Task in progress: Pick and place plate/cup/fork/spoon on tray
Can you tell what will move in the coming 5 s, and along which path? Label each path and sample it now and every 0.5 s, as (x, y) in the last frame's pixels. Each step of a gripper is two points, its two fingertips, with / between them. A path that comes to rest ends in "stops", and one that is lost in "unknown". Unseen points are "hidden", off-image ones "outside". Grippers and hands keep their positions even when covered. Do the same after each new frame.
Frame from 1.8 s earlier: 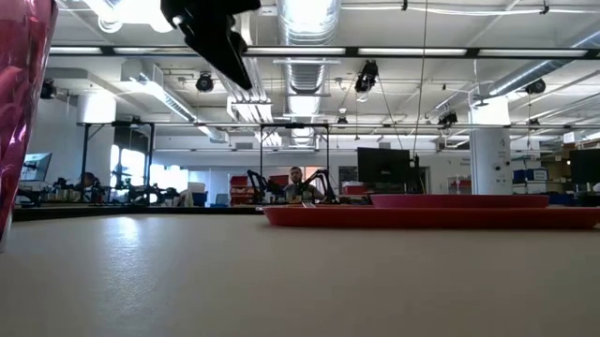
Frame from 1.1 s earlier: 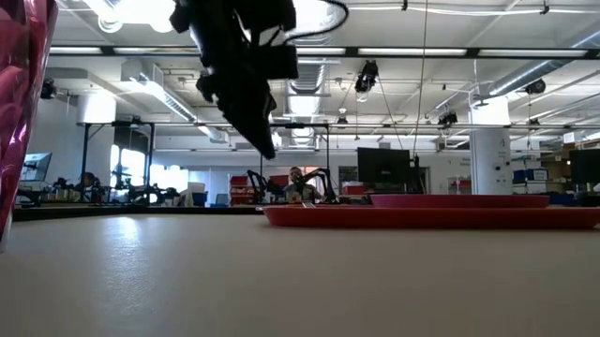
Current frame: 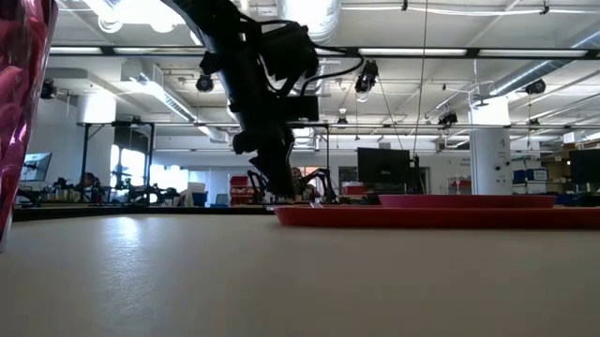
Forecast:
red tray: (445, 216) (425, 217) (405, 218) (384, 219) (380, 220) (375, 221) stops
pink plate: (467, 203) (450, 203) (434, 204) (417, 204) (415, 204) (412, 204) stops
metal fork: (317, 207) (296, 207) (274, 207) (253, 207) (246, 207) (239, 208) (232, 208) stops
robot's left gripper: (296, 192)/(296, 192) (292, 200)/(292, 200) (273, 215)/(273, 215) (208, 229)/(208, 229) (189, 227)/(189, 227) (256, 32)/(256, 32) outside outside outside stops
robot's right gripper: outside outside outside outside outside outside (434, 25)/(434, 25) (336, 119)/(336, 119) (331, 173)/(331, 173) (364, 171)/(364, 172) (362, 187)/(363, 188)

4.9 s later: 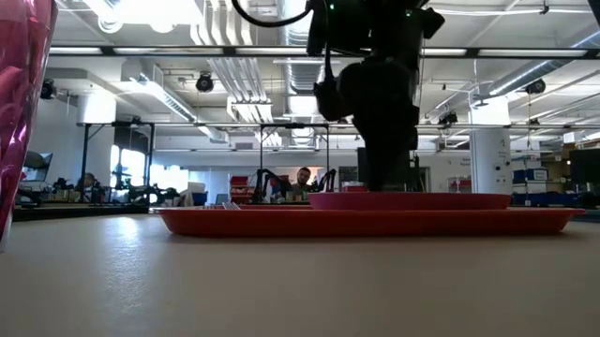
pink plate: (410, 204) (410, 204) (402, 204) (396, 204) stops
robot's left gripper: outside outside outside outside outside outside outside outside (90, 16)/outside (77, 19)/outside (50, 11)/outside
robot's right gripper: (378, 190)/(378, 190) (345, 187)/(345, 187) (329, 196)/(329, 197) (302, 187)/(303, 187) (302, 181)/(302, 182) (222, 47)/(222, 48) outside outside outside outside outside

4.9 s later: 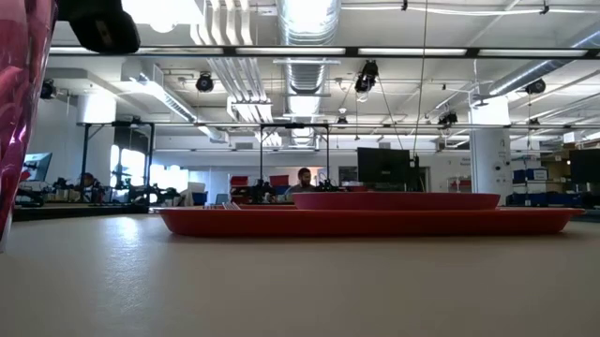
translucent pink cup: (11, 110) (15, 109) (19, 107) (88, 99) (183, 101) (262, 81) (256, 98) (252, 151) (264, 153) (265, 164) (279, 167)
robot's left gripper: (60, 6)/outside (37, 27)/outside (45, 107)/(18, 81) (135, 79)/(135, 78) (205, 81)/(205, 81) (262, 65)/(262, 65) (265, 79)/(265, 79) (250, 132)/(250, 132) (267, 134)/(267, 134) (271, 126)/(270, 125) (288, 104)/(288, 103)

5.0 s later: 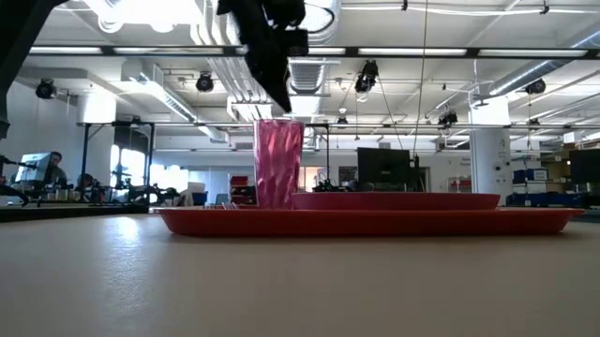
robot's left gripper: (288, 108)/(287, 108) (268, 19)/(268, 18) outside outside outside (127, 15)/(126, 11) stops
robot's right gripper: outside outside (321, 25)/(321, 32) (296, 110)/(296, 114) (299, 89)/(300, 94) (298, 90)/(299, 97) (287, 113)/(287, 120) (288, 115)/(288, 122) (290, 99)/(289, 106) (293, 101)/(292, 107) (290, 114)/(289, 121)

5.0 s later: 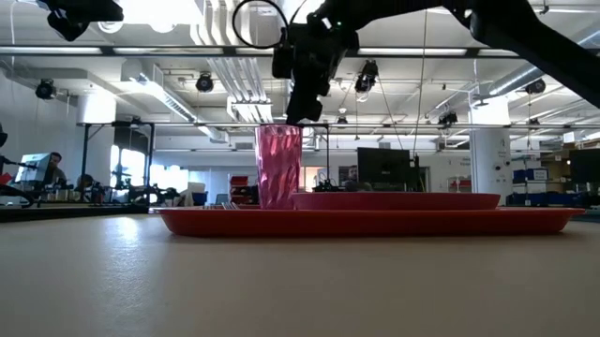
translucent pink cup: (278, 168) (278, 168) (278, 168) (278, 168) (278, 168) (278, 168) (284, 169) (310, 145) (365, 125) (401, 141) (409, 160)
robot's right gripper: (289, 115)/(288, 122) (284, 114)/(283, 121) (302, 119)/(301, 123) (300, 117)/(297, 122) (287, 110)/(285, 118) (286, 118)/(284, 125) (286, 145)/(285, 149) (291, 122)/(291, 122) (348, 85)/(348, 86) (389, 117)/(390, 117) (401, 142)/(401, 142)

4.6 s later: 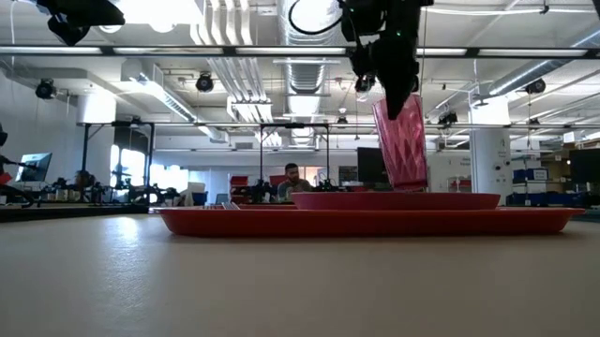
pink plate: (396, 204) (389, 204) (388, 204) (388, 204) (388, 204) (388, 204) (388, 204) (388, 204) (388, 204) (377, 204) (372, 204)
translucent pink cup: (401, 143) (411, 164) (410, 168) stops
robot's left gripper: (127, 21)/(126, 17) (127, 20)/(126, 17) (127, 20)/(126, 17) (127, 20)/(126, 17) (127, 20)/(126, 17) (127, 20)/(126, 17) (127, 20)/(126, 17) (127, 20)/(126, 17) (127, 20)/(126, 17) (127, 20)/(126, 17) (136, 42)/(136, 39)
robot's right gripper: (390, 120)/(390, 120) (403, 149)/(403, 149) (399, 150)/(399, 150) (398, 149)/(399, 150) (381, 114)/(383, 117) (362, 85)/(362, 85) (357, 155)/(357, 156) (347, 181)/(347, 182) (348, 209)/(348, 210) (313, 202)/(313, 203) (322, 81)/(323, 81)

